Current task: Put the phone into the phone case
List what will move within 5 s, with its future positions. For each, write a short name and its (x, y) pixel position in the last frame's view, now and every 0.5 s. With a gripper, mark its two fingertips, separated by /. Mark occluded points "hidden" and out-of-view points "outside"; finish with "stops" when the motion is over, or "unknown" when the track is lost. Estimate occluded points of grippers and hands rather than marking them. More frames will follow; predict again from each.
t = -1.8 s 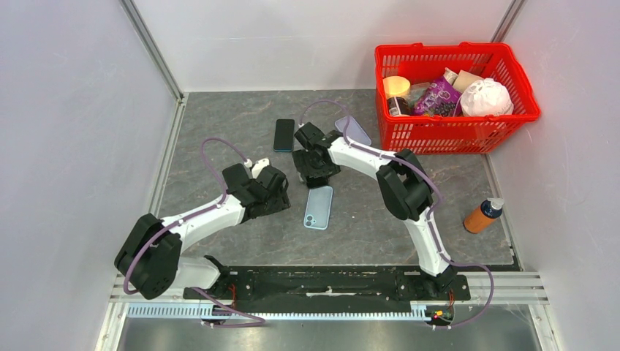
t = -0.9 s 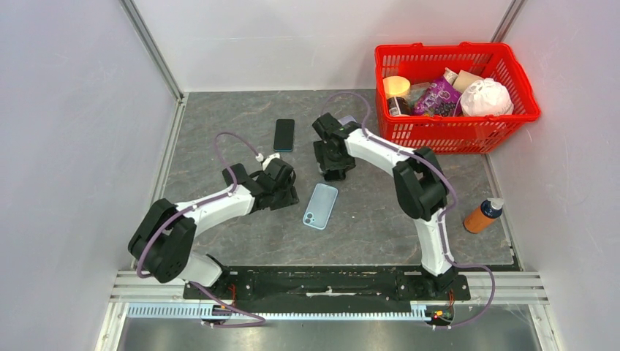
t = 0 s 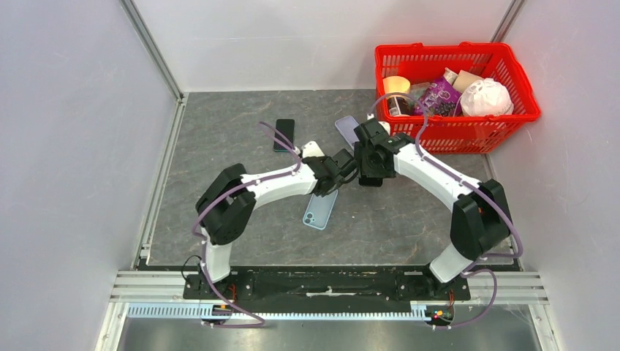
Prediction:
black phone: (372, 165) (380, 167) (384, 167) (384, 167) (383, 167) (383, 167) (381, 168) (375, 170) (362, 175) (341, 189) (327, 194)
light blue phone case: (321, 207) (321, 207) (309, 199) (306, 194) (307, 198) (307, 200) (311, 202) stops
robot's left gripper: (326, 186)/(334, 180) (320, 186)/(326, 181) (323, 183)/(323, 183) (331, 201)/(332, 202) (295, 194)/(309, 190) (282, 200)/(291, 194) (293, 194)/(293, 194) (301, 194)/(303, 194) (289, 191)/(306, 188) (273, 209)/(287, 203) (274, 208)/(287, 202)
robot's right gripper: (361, 175)/(382, 175) (368, 176)/(389, 178) (371, 177)/(393, 179) (372, 176)/(394, 178) (370, 176)/(391, 178) (370, 177)/(391, 179) (368, 177)/(389, 179) (363, 180)/(384, 182) (356, 184)/(377, 185) (327, 201)/(348, 198) (321, 207)/(341, 204)

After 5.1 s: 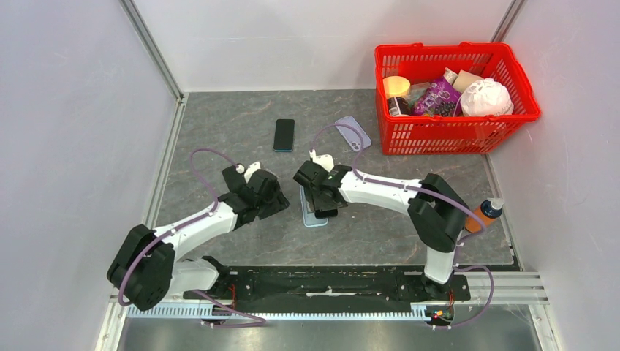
black phone: (324, 195) (316, 200) (315, 203) stops
robot's left gripper: (275, 208)/(288, 202) (276, 208)/(288, 202) (277, 209)/(289, 203) (282, 204)/(293, 198) (295, 196)/(298, 193) (299, 195)/(299, 195) (301, 207)/(301, 207) stops
robot's right gripper: (316, 208)/(336, 204) (310, 212)/(330, 208) (304, 212)/(329, 207) (320, 188)/(344, 188) (319, 195)/(337, 195) (320, 200)/(332, 199) (319, 209)/(328, 208) (316, 212)/(330, 210) (327, 212)/(335, 211) (327, 216)/(329, 216) (328, 217)/(328, 217)

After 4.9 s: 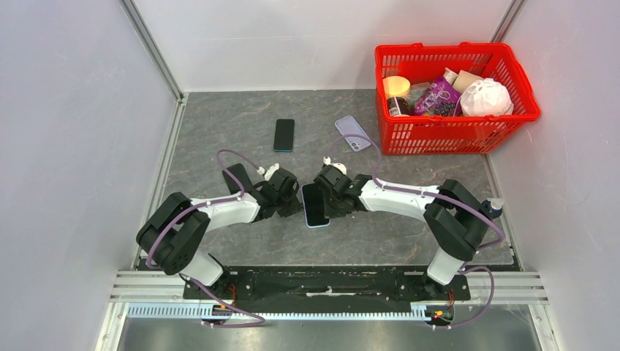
black phone: (315, 205) (315, 205) (315, 205) (321, 204) (322, 204) (328, 208) (339, 216) stops
light blue phone case: (315, 205) (315, 205) (315, 205) (321, 205) (322, 205) (328, 208) (339, 217) stops
robot's left gripper: (302, 208)/(302, 208) (302, 207)/(302, 207) (299, 197)/(299, 197) (311, 189)/(311, 189) (314, 189)/(314, 189) (321, 187)/(321, 187) (358, 201)/(358, 201) (340, 192)/(348, 192) (330, 220)/(334, 221) (341, 223)/(341, 223) (341, 223)/(342, 223)
robot's right gripper: (328, 216)/(328, 216) (328, 217)/(328, 217) (323, 205)/(338, 204) (319, 214)/(334, 213) (329, 220)/(332, 220) (321, 223)/(337, 222) (358, 192)/(381, 195) (358, 220)/(371, 221) (354, 224)/(365, 224) stops

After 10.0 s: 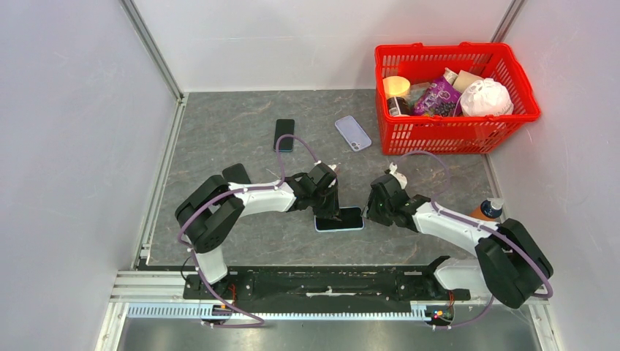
robot's right gripper: (362, 214)/(372, 218) (357, 214)/(362, 216) (358, 212)/(362, 213) (352, 217)/(363, 220) (354, 219)/(363, 222) (350, 219)/(361, 222) (351, 226)/(356, 229) (353, 227)/(353, 227) (347, 233)/(354, 235) (347, 232)/(351, 234) (351, 231)/(359, 233)

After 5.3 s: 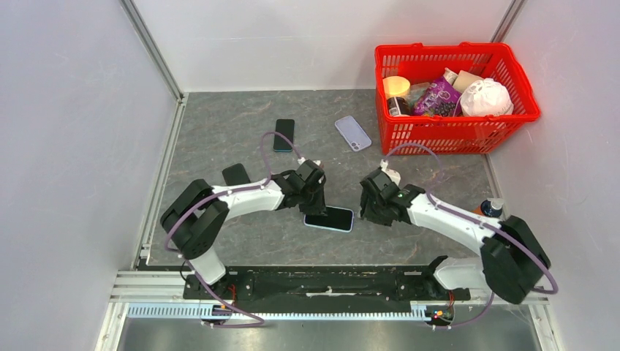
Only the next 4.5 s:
robot's left gripper: (324, 213)/(327, 213) (293, 224)/(312, 215) (295, 230)/(313, 216) (304, 225)/(327, 215) (314, 229)/(339, 227) (312, 230)/(337, 229) (313, 230)/(338, 228) (315, 229)/(340, 227) (319, 226)/(332, 225) (293, 200)/(305, 198)
robot's right gripper: (358, 217)/(374, 221) (343, 202)/(357, 204) (345, 219)/(351, 220) (349, 231)/(366, 232) (372, 212)/(399, 218) (374, 212)/(401, 218) (373, 213)/(400, 218) stops

